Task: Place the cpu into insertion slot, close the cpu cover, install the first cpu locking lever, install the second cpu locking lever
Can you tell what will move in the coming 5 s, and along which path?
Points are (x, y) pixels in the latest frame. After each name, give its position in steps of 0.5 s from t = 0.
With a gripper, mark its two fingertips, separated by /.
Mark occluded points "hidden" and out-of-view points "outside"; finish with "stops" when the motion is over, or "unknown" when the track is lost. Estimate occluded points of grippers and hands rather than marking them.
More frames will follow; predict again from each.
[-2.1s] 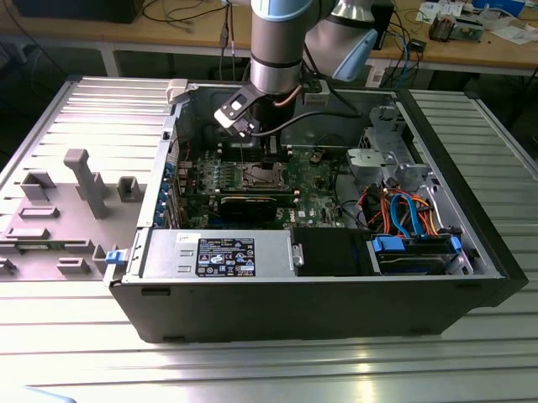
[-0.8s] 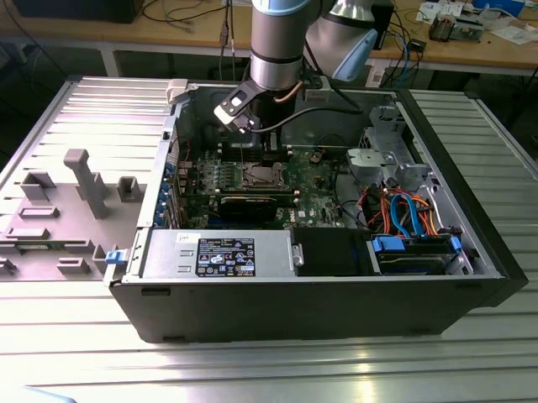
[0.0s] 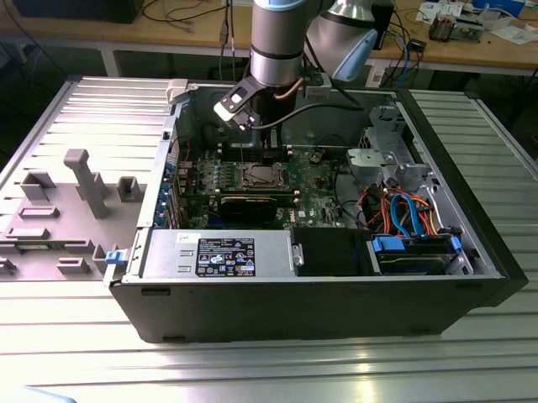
gripper: (267, 164)/(267, 163) (267, 162)/(267, 162) (267, 161)/(267, 161) (267, 156)/(267, 156) (267, 154)/(267, 154) (268, 153)/(268, 153) (268, 153)/(268, 153) (268, 153)/(268, 153) (268, 151)/(268, 151) stops

